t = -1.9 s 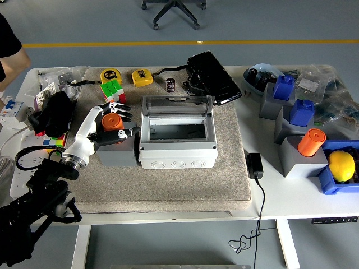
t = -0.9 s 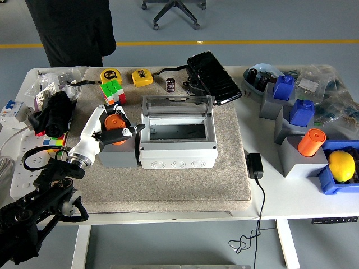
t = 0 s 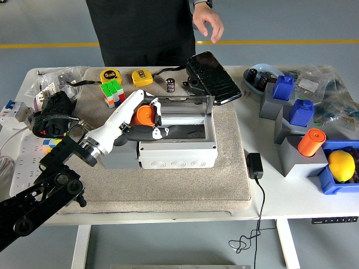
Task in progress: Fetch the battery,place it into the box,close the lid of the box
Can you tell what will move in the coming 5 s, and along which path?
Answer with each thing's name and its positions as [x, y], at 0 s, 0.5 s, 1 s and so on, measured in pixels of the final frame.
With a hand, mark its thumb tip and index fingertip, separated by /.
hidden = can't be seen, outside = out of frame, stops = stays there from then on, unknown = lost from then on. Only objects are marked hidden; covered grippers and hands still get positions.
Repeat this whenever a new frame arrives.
orange cylindrical battery: [142, 117] [188, 123] [195, 126] [191, 129] [183, 132] [175, 133] [171, 133] [169, 133] [169, 133] [180, 132] [190, 131]
five-fingered robot hand: [176, 129]/[159, 117] [211, 141]/[204, 119] [216, 145]/[212, 123] [218, 144]/[209, 124] [218, 145]/[206, 124] [220, 146]/[210, 123] [224, 141]/[217, 117] [204, 133]/[195, 111] [169, 139]/[159, 118] [183, 148]/[175, 129] [213, 137]/[205, 120]
human hand with bracelet on the left: outside [112, 37]/[113, 41] [95, 48]/[93, 52] [91, 53]/[88, 57] [93, 54]/[90, 58] [92, 54]/[89, 58] [93, 55]/[90, 60] stops
human hand with watch on the right: [205, 35]/[213, 42] [171, 83]/[175, 94] [169, 91]/[176, 105] stops

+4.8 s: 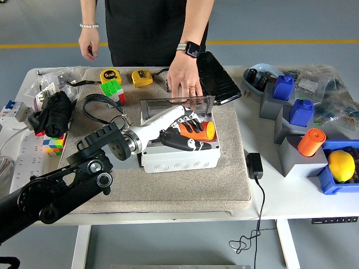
orange cylindrical battery: [197, 131] [181, 131] [183, 129] [179, 130] [187, 131] [189, 131] [188, 131] [187, 132] [183, 133] [187, 136] [195, 133]
five-fingered robot hand: [211, 146]/[203, 128] [217, 124]/[209, 107] [206, 135]/[199, 118] [199, 139]/[193, 125] [184, 137]/[176, 123] [182, 138]/[176, 124] [203, 133]/[197, 119] [215, 137]/[210, 123] [204, 136]/[198, 123] [184, 142]/[178, 129] [179, 126]/[174, 112]

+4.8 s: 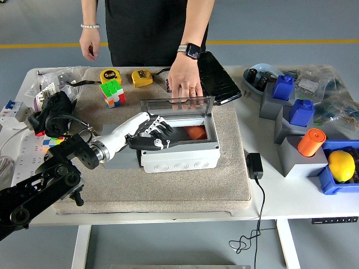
transparent box lid: [177, 108] [177, 108] [177, 108] [179, 113] [179, 126] [179, 129] stops
five-fingered robot hand: [178, 143]/[173, 131] [182, 99]/[177, 85] [190, 107]/[183, 87] [196, 125]/[189, 105] [202, 137]/[195, 118] [183, 107]/[178, 93] [139, 80]/[134, 71] [118, 77]/[117, 72] [107, 78]/[109, 75] [99, 74]/[103, 74] [102, 77]/[106, 77]
human hand with bracelet on the left: [96, 56]/[94, 61] [96, 57]/[94, 61] [96, 56]/[94, 60] [97, 57]/[94, 62] [98, 55]/[95, 59] [103, 35]/[100, 38] outside outside outside outside outside
human hand with watch on the right: [170, 90]/[175, 109] [169, 90]/[174, 108] [167, 89]/[171, 107] [167, 88]/[171, 106] [167, 88]/[171, 106] [161, 90]/[171, 109] [57, 50]/[60, 62] outside outside outside outside

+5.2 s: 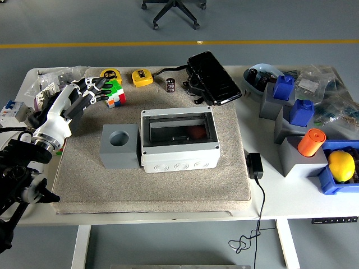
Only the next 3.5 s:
five-fingered robot hand: [105, 79]/[109, 79] [101, 72]/[105, 73] [99, 69]/[104, 71] [97, 63]/[103, 64] [93, 59]/[100, 61] [91, 57]/[97, 60] [89, 57]/[96, 59] [88, 56]/[95, 58]

